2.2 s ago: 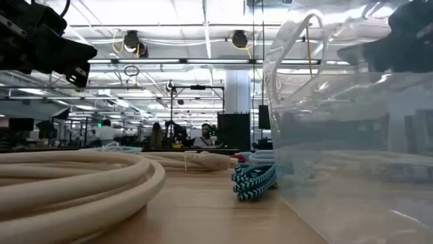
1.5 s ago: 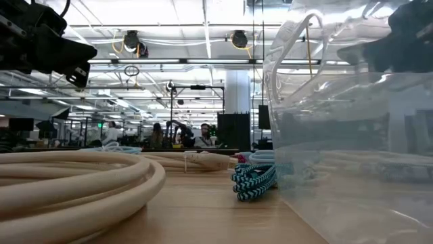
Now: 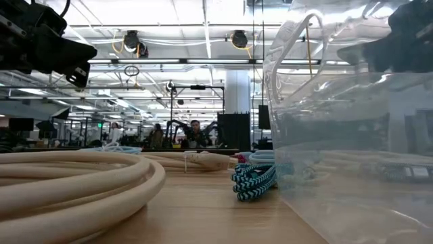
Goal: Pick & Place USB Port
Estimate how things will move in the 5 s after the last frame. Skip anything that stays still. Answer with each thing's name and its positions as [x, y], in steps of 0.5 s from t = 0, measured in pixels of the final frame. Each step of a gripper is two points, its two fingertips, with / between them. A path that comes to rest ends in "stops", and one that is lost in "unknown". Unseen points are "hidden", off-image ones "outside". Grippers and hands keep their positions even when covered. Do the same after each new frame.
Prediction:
robot's left gripper: [96, 53]/[94, 51] [96, 53]/[94, 51] [96, 53]/[94, 51] [102, 44]/[100, 42] [86, 17]/[85, 15] [70, 8]/[69, 5] outside [129, 62]/[134, 58] [112, 115]/[122, 116] [102, 139]/[110, 140] [97, 158]/[104, 160]
robot's right gripper: [340, 68]/[340, 68] [340, 41]/[340, 41] [333, 42]/[333, 42] [332, 46]/[332, 46] [331, 53]/[331, 53] stops

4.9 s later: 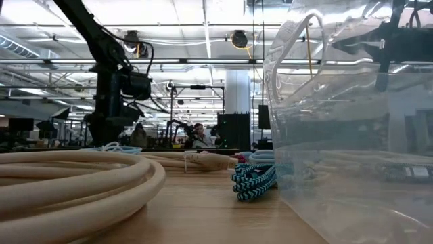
light blue coiled cable: [111, 151] [112, 150] [129, 105] [183, 56] [220, 26] [225, 29] [225, 33] [232, 34] [238, 37] [240, 39] [242, 41]
robot's left gripper: [100, 154]/[107, 156] [102, 157]/[104, 157] [126, 113]/[128, 112] [183, 31]/[185, 28] [217, 55]/[219, 52] [212, 55]/[214, 53] [215, 54]/[216, 52] [219, 62]/[221, 61] [224, 61]/[226, 59] [226, 57]/[228, 55] [224, 33]/[229, 25]
robot's right gripper: [331, 56]/[331, 56] [331, 57]/[331, 57] [329, 59]/[329, 62] [316, 48]/[317, 72] outside/[276, 38] [255, 5]/[255, 44] [255, 4]/[255, 43] [255, 7]/[256, 45] [254, 22]/[257, 56] [254, 33]/[257, 53] [255, 43]/[256, 46]

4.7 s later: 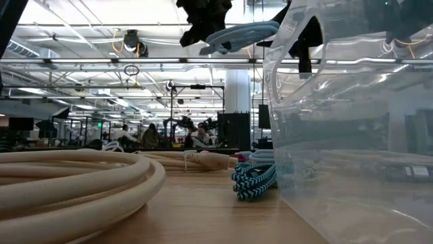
robot's left gripper: [228, 46]/[230, 44] [215, 18]/[221, 5] outside outside outside outside outside outside outside outside outside
robot's right gripper: [255, 36]/[256, 47] [256, 42]/[256, 45] [293, 54]/[293, 55] [311, 78]/[312, 79] [319, 86]/[321, 87] [306, 99]/[307, 99] [306, 106]/[310, 107] [302, 95]/[315, 101] [304, 67]/[311, 75] outside outside

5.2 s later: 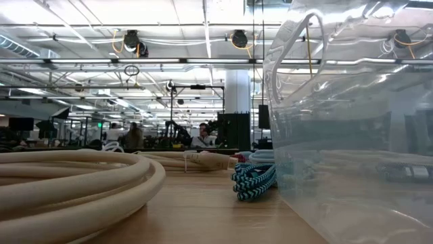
robot's left gripper: outside [213, 18]/[222, 9] [204, 45]/[209, 42] [210, 93]/[209, 91] [221, 93]/[214, 95] [216, 128]/[209, 131] [225, 135]/[218, 138] [224, 143]/[217, 146] [223, 153]/[216, 156] [216, 160]/[210, 163] [211, 161]/[211, 161]
robot's right gripper: outside outside/[316, 3] [323, 35]/[322, 42] [325, 11]/[324, 18] [331, 12]/[331, 19] [332, 29]/[332, 36] [332, 30]/[332, 37] [332, 30]/[332, 37] [332, 30]/[332, 37] [331, 25]/[331, 33] [331, 25]/[331, 33]

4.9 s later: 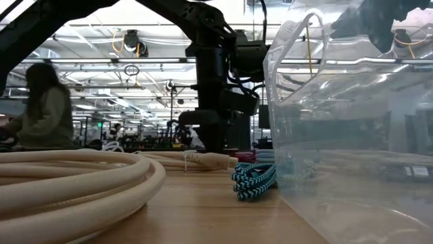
magenta coiled cable: [216, 157] [210, 146] [216, 105] [241, 40] [255, 1] hidden hidden hidden hidden hidden hidden
robot's left gripper: [212, 162]/[210, 163] [211, 144]/[211, 145] [222, 102]/[222, 102] [259, 16]/[260, 15] outside outside outside outside outside outside outside
robot's right gripper: [331, 25]/[331, 33] [331, 25]/[331, 33] [333, 30]/[333, 38] [329, 27]/[330, 34] outside outside outside outside outside outside outside

